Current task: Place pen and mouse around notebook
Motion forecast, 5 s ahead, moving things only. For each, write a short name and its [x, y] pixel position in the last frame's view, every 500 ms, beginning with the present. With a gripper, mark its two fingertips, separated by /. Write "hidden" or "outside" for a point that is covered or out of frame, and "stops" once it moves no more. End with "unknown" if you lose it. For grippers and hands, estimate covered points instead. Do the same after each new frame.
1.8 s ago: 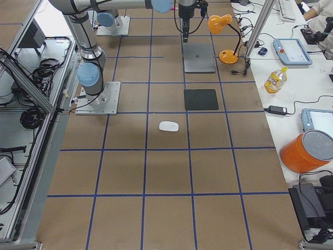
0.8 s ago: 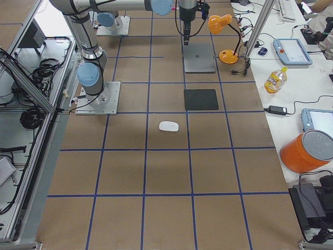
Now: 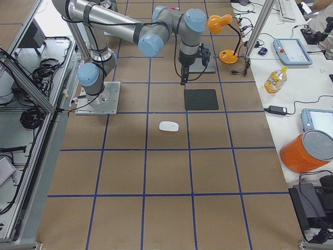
white computer mouse: [169, 126] [169, 126] [169, 126] [169, 126] [169, 127] [175, 122] [187, 113] [199, 104] [204, 100] stops
right gripper: [183, 85]/[184, 79] [172, 108]/[173, 101] [162, 130]/[163, 123] [164, 133]/[165, 125] [165, 134]/[166, 126] [173, 128]/[173, 120] [186, 119]/[186, 111] [199, 109]/[198, 102] [204, 105]/[203, 98] [206, 103]/[205, 96] [205, 102]/[204, 94]

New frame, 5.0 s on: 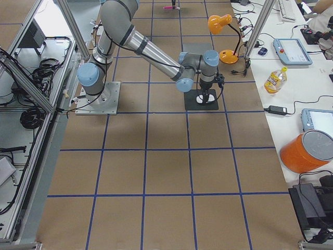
pink pen: [171, 8] hidden hidden hidden [177, 25] [176, 34] [175, 41] [174, 48] [174, 53] [174, 55] [174, 56]
right gripper: [205, 103]/[204, 95] [195, 80]/[195, 73] [185, 57]/[185, 51] [178, 39]/[179, 34] [182, 38]/[182, 33] stops
left gripper: [174, 9]/[174, 7] outside outside outside [179, 25]/[177, 24] [178, 33]/[176, 32] [177, 40]/[175, 39] [176, 46]/[174, 46] [176, 50]/[174, 50] [179, 49]/[174, 48] [183, 46]/[173, 44]

